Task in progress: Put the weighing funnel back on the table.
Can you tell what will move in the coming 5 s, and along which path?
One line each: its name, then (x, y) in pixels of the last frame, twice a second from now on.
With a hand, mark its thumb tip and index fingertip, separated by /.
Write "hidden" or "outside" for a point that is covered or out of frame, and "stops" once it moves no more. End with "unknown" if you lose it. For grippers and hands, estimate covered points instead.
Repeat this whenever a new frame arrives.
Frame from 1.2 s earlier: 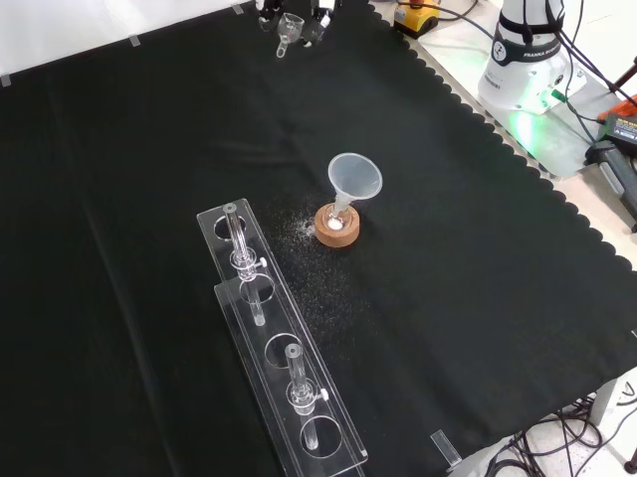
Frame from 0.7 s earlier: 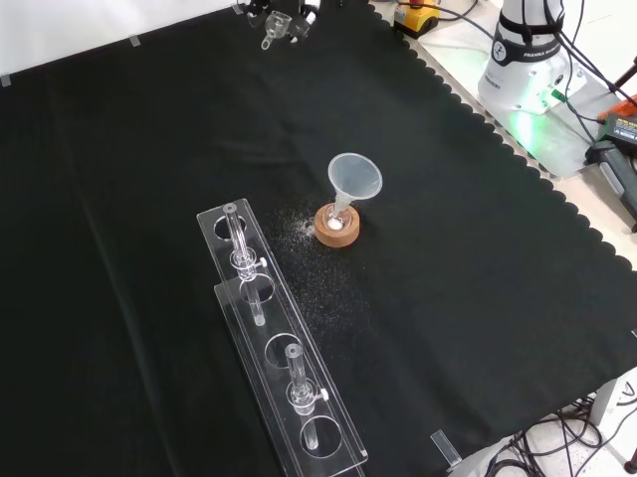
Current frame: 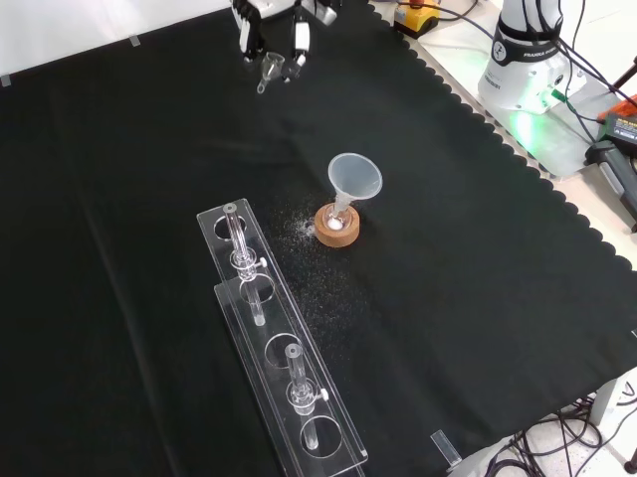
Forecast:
small glass weighing funnel: (271, 70) (270, 102) (258, 110) (262, 124) (266, 132) (266, 137) stops
five-fingered robot hand: (287, 78)/(254, 65) (286, 107)/(254, 99) (274, 115)/(244, 106) (276, 128)/(248, 122) (279, 135)/(252, 132) (284, 133)/(234, 137) (293, 117)/(216, 123) (305, 107)/(219, 110) (319, 98)/(227, 99) (320, 107)/(227, 111) (320, 115)/(225, 121)

